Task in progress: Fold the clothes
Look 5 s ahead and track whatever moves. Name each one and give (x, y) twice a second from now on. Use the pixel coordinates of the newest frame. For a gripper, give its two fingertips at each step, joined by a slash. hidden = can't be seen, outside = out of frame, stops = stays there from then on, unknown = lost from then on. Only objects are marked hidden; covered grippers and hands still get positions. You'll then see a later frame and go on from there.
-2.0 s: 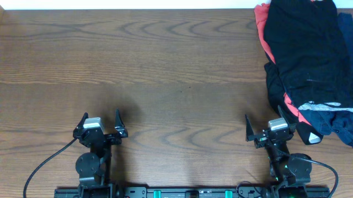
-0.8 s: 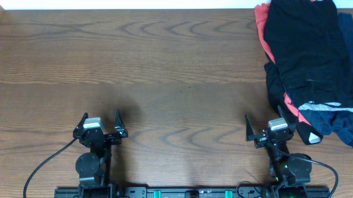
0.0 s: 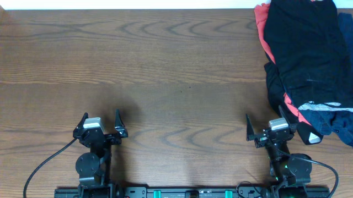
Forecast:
black shorts with patterned waistband: (309, 56) (309, 56) (309, 56) (309, 56) (309, 56) (309, 56) (309, 56) (309, 56) (306, 52) (276, 42) (209, 66)
robot's left gripper: (88, 113)/(117, 110) (92, 115)/(117, 108) (86, 97)/(113, 88) (91, 76)/(118, 66) (108, 87)/(132, 77) (110, 91)/(133, 80) (110, 91)/(133, 80) (110, 91)/(133, 81) (105, 92)/(129, 82) (63, 87)/(88, 72) (55, 94)/(80, 78)
robot's right gripper: (247, 114)/(278, 106) (254, 108)/(288, 102) (272, 81)/(311, 75) (260, 38)/(291, 31) (265, 47)/(292, 47) (318, 73)/(340, 83) (324, 84)/(343, 94) (333, 88)/(334, 89) (327, 61)/(327, 61) (216, 37)/(216, 37) (134, 85)/(135, 85)

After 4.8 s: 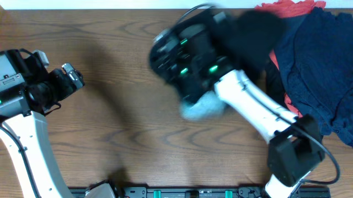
black shorts with patterned waistband: (223, 58) (187, 79) (165, 92) (165, 92) (165, 92) (163, 91) (158, 89) (154, 89) stops
robot's left gripper: (56, 91)/(81, 75) (53, 95)/(78, 79) (73, 75)/(99, 66) (131, 51)/(156, 59) (141, 57)/(158, 64) (136, 56)/(136, 56) (80, 45)/(82, 44) (52, 58)/(77, 47) (68, 74)/(95, 62) stops
robot's right gripper: (150, 68)/(150, 68) (130, 91)/(145, 74) (195, 43)/(217, 35) (240, 41)/(265, 41) (240, 43)/(265, 43) (240, 42)/(265, 42) (239, 42)/(264, 42) (237, 42)/(261, 41) (206, 79)/(227, 75) (212, 91)/(223, 90) (214, 94)/(218, 94)

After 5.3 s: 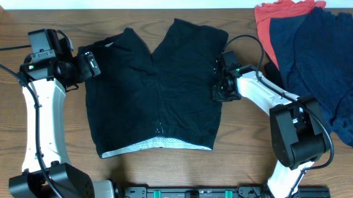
black shorts with patterned waistband: (154, 89) (154, 89) (154, 89) (155, 87) (171, 78) (182, 73) (182, 73) (182, 73) (181, 76) (167, 89) (164, 89)
robot's left gripper: (71, 78)/(97, 66) (71, 77)/(97, 66) (71, 77)/(97, 65) (71, 77)/(97, 65) (71, 77)/(97, 65) (72, 73)/(98, 62) (103, 59)/(125, 54) (111, 60)/(131, 59) (104, 79)/(126, 75) (94, 111)/(114, 98) (92, 111)/(110, 94)
robot's right gripper: (217, 97)/(219, 97) (235, 76)/(235, 76) (216, 78)/(227, 79) (216, 92)/(216, 92) (235, 63)/(235, 63) (226, 43)/(247, 40) (226, 48)/(250, 46) (227, 52)/(249, 51) (226, 51)/(250, 49) (218, 56)/(241, 53) (213, 70)/(231, 68)

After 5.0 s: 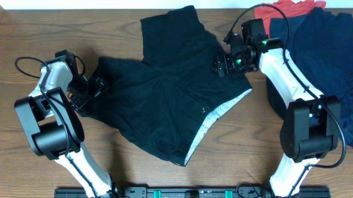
black shorts with patterned waistband: (164, 89) (162, 89) (164, 87) (170, 83) (175, 79) (190, 77) (194, 78) (194, 78) (194, 78) (187, 80) (168, 85)
robot's left gripper: (92, 111)/(110, 94) (68, 97)/(90, 83) (56, 90)/(80, 76) (55, 89)/(80, 75) (55, 88)/(80, 74) (66, 75)/(91, 65) (102, 39)/(127, 36) (153, 37)/(175, 43) (150, 38)/(170, 46) (137, 50)/(158, 56) (103, 80)/(125, 71)
robot's right gripper: (213, 70)/(231, 68) (219, 82)/(237, 80) (232, 84)/(253, 83) (242, 84)/(244, 84) (251, 55)/(251, 55) (263, 47)/(272, 48) (241, 38)/(266, 38) (240, 44)/(264, 45) stops

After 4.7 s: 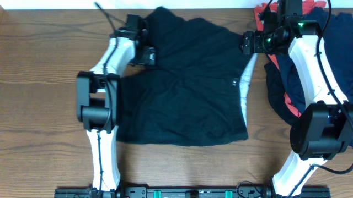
black shorts with patterned waistband: (182, 81) (159, 87) stops
robot's left gripper: (125, 60)/(147, 61) (98, 86)/(119, 75) (87, 78)/(111, 67) (66, 93)/(95, 75) (105, 138)/(130, 118) (113, 164)/(130, 140) (110, 166)/(119, 144) (114, 178)/(118, 156) (113, 171)/(114, 155) (109, 165)/(110, 155) (107, 156)/(107, 156)
robot's right gripper: (240, 46)/(265, 47) (238, 46)/(263, 46) (234, 43)/(258, 43) (240, 55)/(265, 54) (233, 92)/(257, 93) (226, 98)/(250, 97) (226, 94)/(249, 93) (225, 91)/(248, 91) (226, 89)/(248, 91) (227, 90)/(248, 92) (230, 99)/(247, 103)

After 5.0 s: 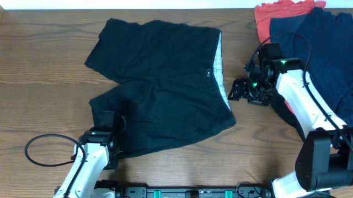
black shorts with patterned waistband: (159, 87) (159, 87) (159, 87) (163, 79) (170, 77) (173, 82) (176, 83) (179, 78) (179, 75) stops
robot's left gripper: (107, 156)/(107, 156) (107, 155)/(107, 155) (107, 155)/(107, 155) (103, 129)/(104, 128) (94, 115)/(95, 115) (87, 117)/(87, 117) (100, 77)/(100, 77) (110, 55)/(111, 55) (115, 48)/(116, 48) (98, 59)/(118, 44) (116, 72)/(138, 65)
robot's right gripper: (230, 99)/(247, 103) (220, 122)/(235, 124) (231, 124)/(231, 124) (245, 109)/(245, 109) (255, 103)/(255, 103) (259, 106)/(259, 106) (256, 79)/(256, 79) (252, 62)/(252, 62) (248, 56)/(248, 56) (246, 45)/(269, 50) (240, 63)/(262, 64)

